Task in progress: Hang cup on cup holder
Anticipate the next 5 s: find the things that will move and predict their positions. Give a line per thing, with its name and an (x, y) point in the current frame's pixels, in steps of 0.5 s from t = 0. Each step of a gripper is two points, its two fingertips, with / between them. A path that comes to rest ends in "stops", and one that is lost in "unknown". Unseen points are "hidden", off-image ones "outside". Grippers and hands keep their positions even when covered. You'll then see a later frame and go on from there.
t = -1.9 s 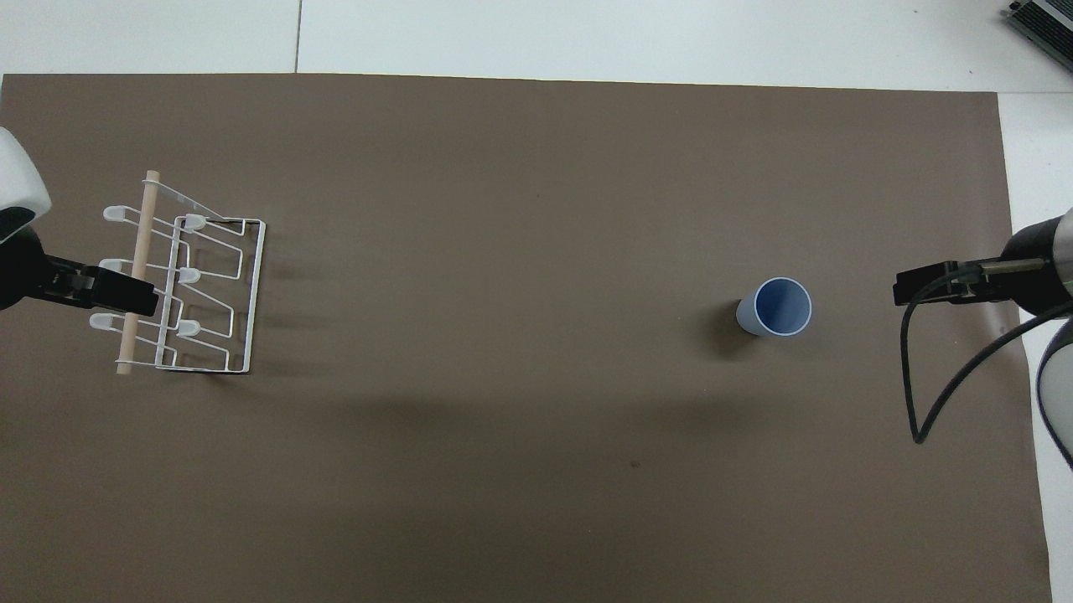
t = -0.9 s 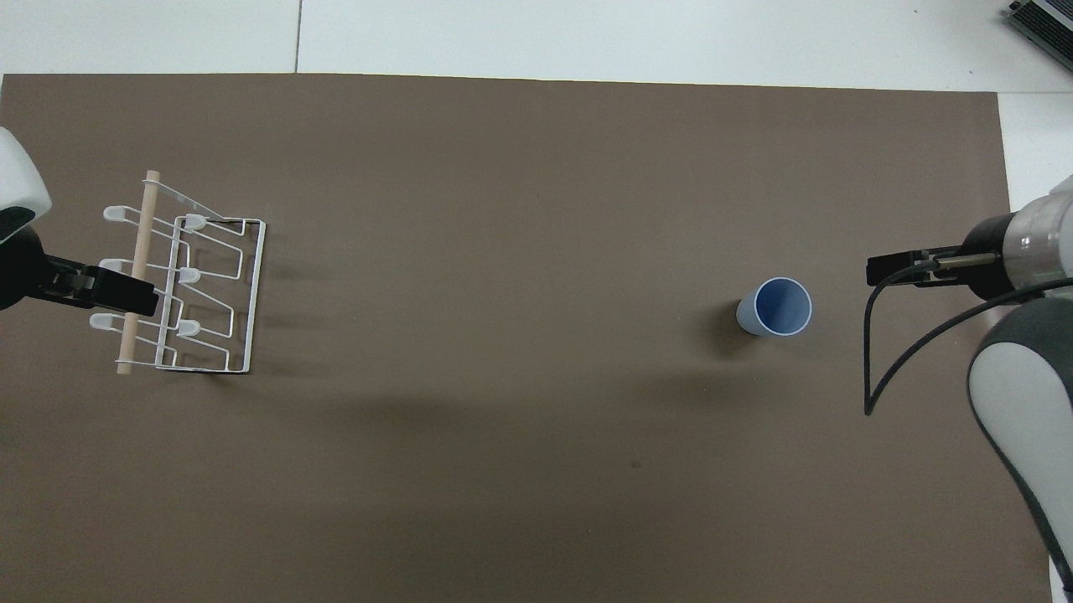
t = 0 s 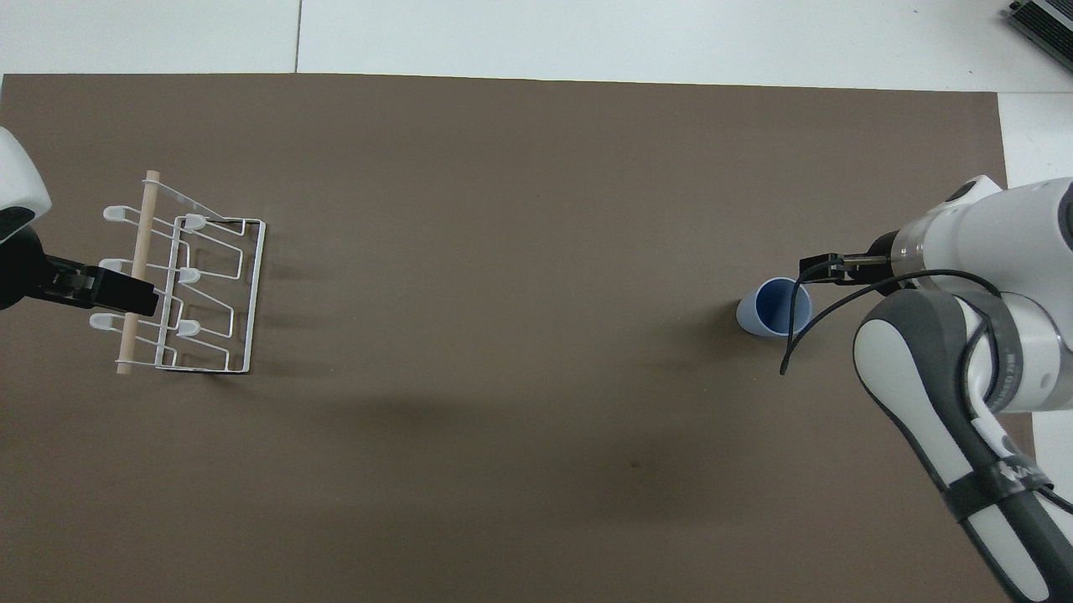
blue plastic cup: (775, 308) (775, 308) (775, 308) (775, 308) (775, 308) (773, 308) (763, 301) (765, 300) (778, 286) (808, 270) (847, 265)
robot's left gripper: (145, 302)/(55, 287) (145, 302)/(55, 287) (145, 302)/(55, 287) (145, 302)/(55, 287) (145, 302)/(55, 287) (145, 302)/(55, 287) (145, 302)/(55, 287) (145, 302)/(55, 287) (153, 322)/(64, 305) (162, 325)/(72, 305) (197, 331)/(113, 311)
robot's right gripper: (870, 279)/(803, 276) (847, 287)/(784, 285) (839, 286)/(777, 284) (839, 290)/(777, 287) (836, 304)/(776, 301) (814, 305)/(781, 302) (786, 305)/(780, 304) (786, 304)/(783, 304) (803, 290)/(800, 290) (833, 272)/(829, 272) (877, 267)/(873, 268)

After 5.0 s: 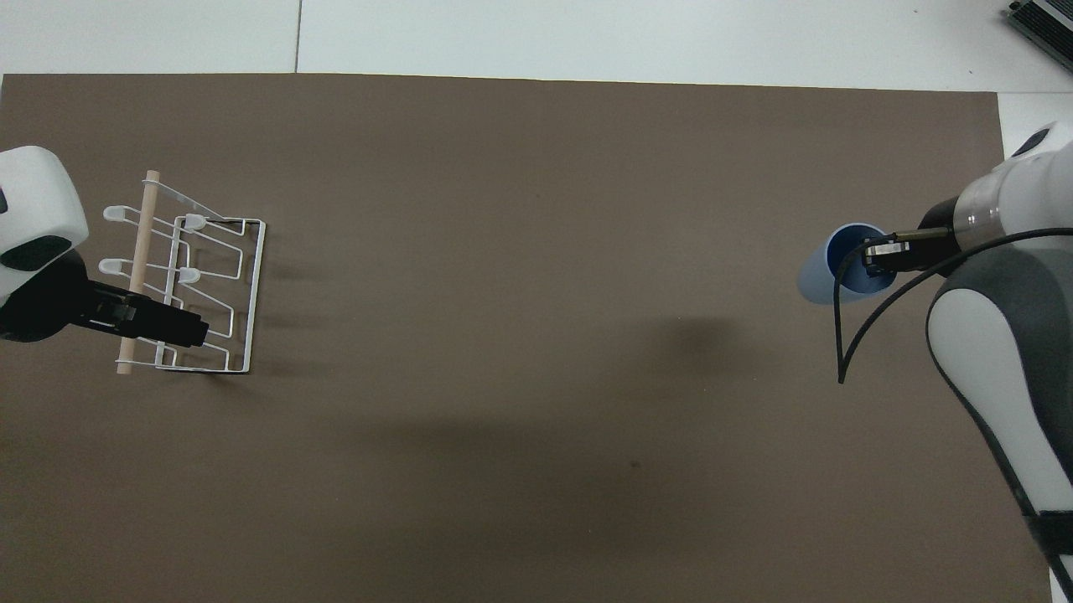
blue plastic cup: (847, 265) (865, 273) (778, 295) (698, 325) (624, 344) (560, 352) (524, 361) (508, 369) stops
robot's left gripper: (197, 331)/(113, 311) (224, 349)/(166, 298) (215, 367)/(184, 289) (265, 375)/(239, 294) (337, 381)/(312, 299) (398, 407)/(375, 322) (451, 416)/(428, 327) (484, 415)/(456, 327) (502, 420)/(472, 330) (505, 420)/(475, 331) (509, 413)/(487, 341)
robot's right gripper: (877, 267)/(873, 268) (897, 276)/(892, 276) (818, 292)/(814, 293) (721, 320)/(718, 321) (643, 351)/(639, 352) (586, 343)/(582, 344) (559, 354)/(555, 355) (542, 364)/(539, 365) stops

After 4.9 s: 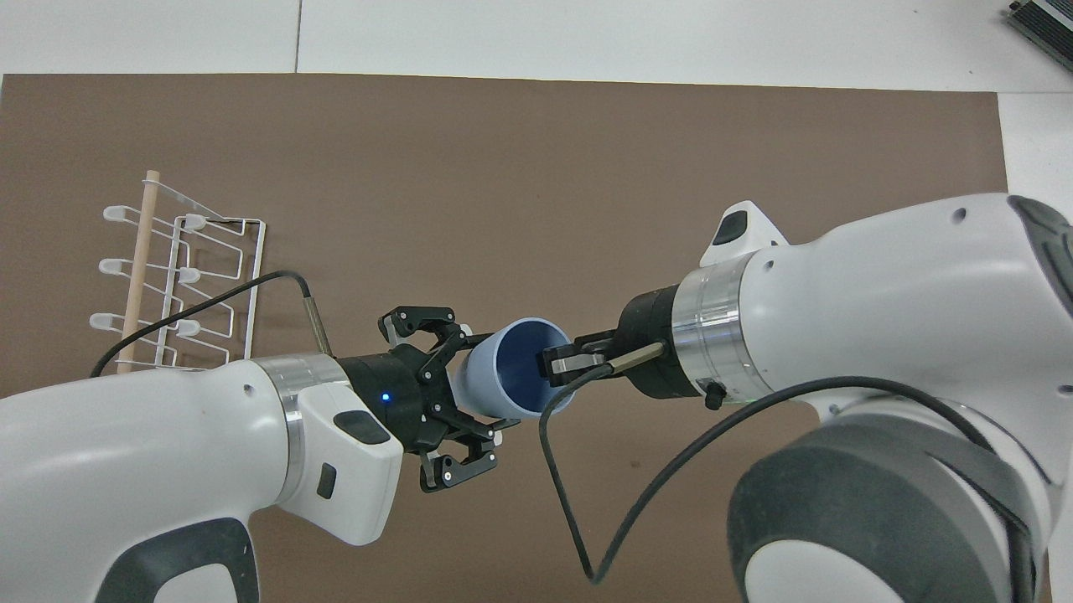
blue plastic cup: (511, 370) (511, 372) (510, 372) (403, 363) (295, 352) (185, 324) (121, 288) hidden (144, 224) (138, 212) (137, 214)
robot's left gripper: (509, 413)/(487, 341) (508, 414)/(486, 342) (505, 415)/(483, 343) (428, 417)/(412, 349) (282, 394)/(262, 329) (152, 377)/(127, 311) (31, 342)/(4, 266) (44, 313)/(32, 237) (112, 261)/(125, 195) (104, 232)/(126, 173) (101, 239)/(121, 181)
robot's right gripper: (548, 365)/(544, 366) (554, 368)/(535, 373) (587, 361)/(513, 380) (589, 360)/(513, 380) (596, 343)/(520, 360) (606, 289)/(531, 297) (681, 245)/(604, 253) (751, 237)/(670, 250) (803, 254)/(722, 266) (839, 270)/(754, 283) (906, 292)/(818, 301)

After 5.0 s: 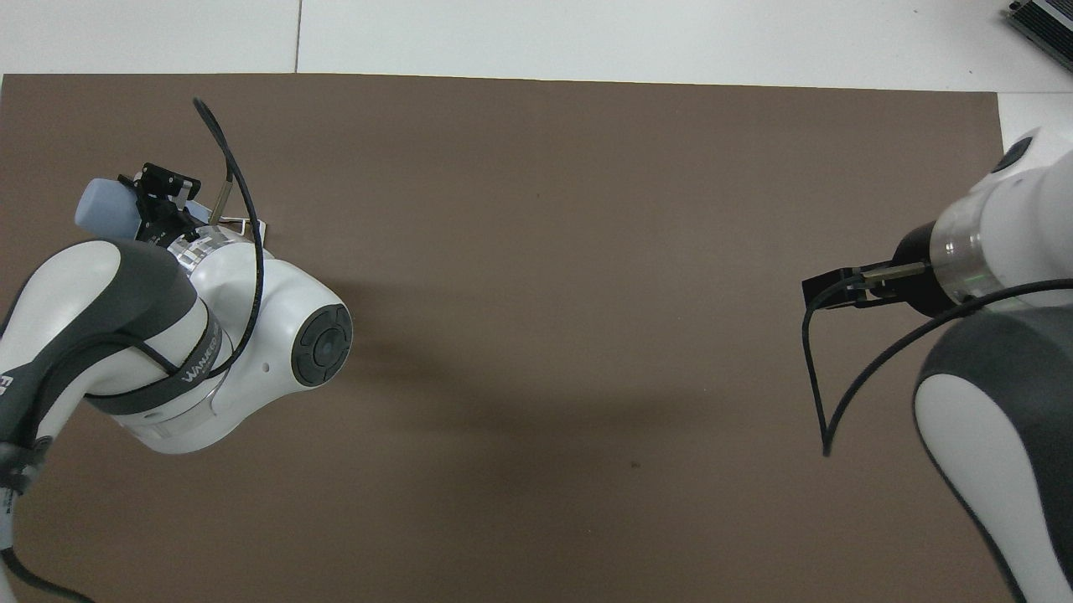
blue plastic cup: (137, 214) (141, 211) (131, 204) (141, 206) (191, 220) (223, 229) stops
robot's left gripper: (101, 239)/(121, 181) (104, 232)/(124, 176) (93, 223)/(116, 170) (103, 224)/(126, 172) (102, 231)/(130, 168) (101, 233)/(131, 166) (108, 249)/(101, 172) (125, 292)/(81, 222) (123, 308)/(65, 254) (127, 317)/(51, 276) (96, 293)/(8, 261)
robot's right gripper: (906, 292)/(818, 301) (984, 305)/(894, 307) (991, 313)/(900, 315) (993, 323)/(902, 324) stops

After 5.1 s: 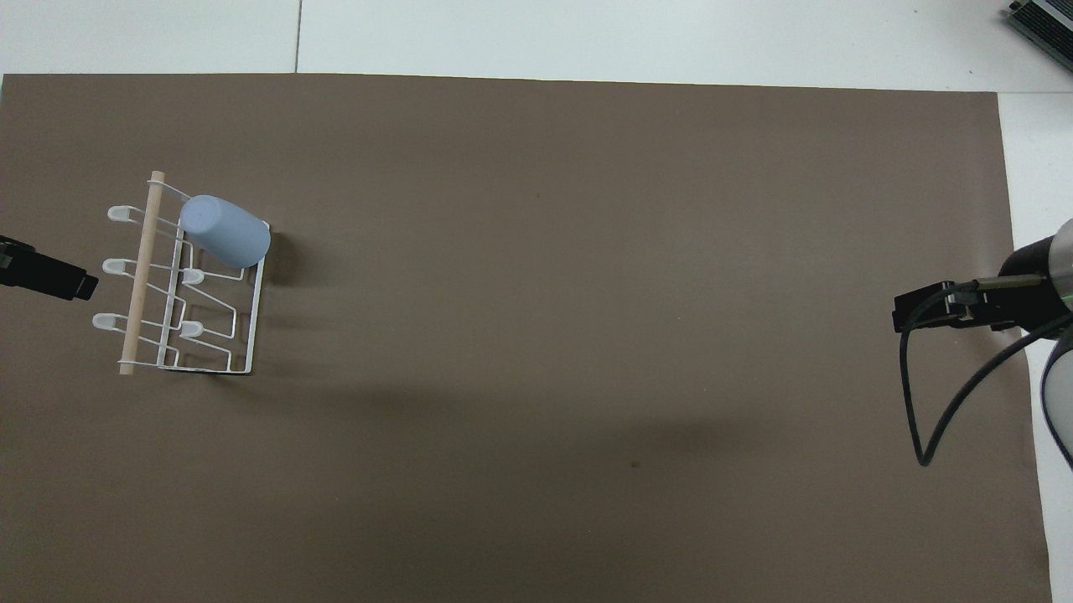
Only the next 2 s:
robot's left gripper: (83, 285)/outside (58, 257)/outside (89, 304)/outside (102, 314)/(4, 298) (99, 314)/(0, 299)

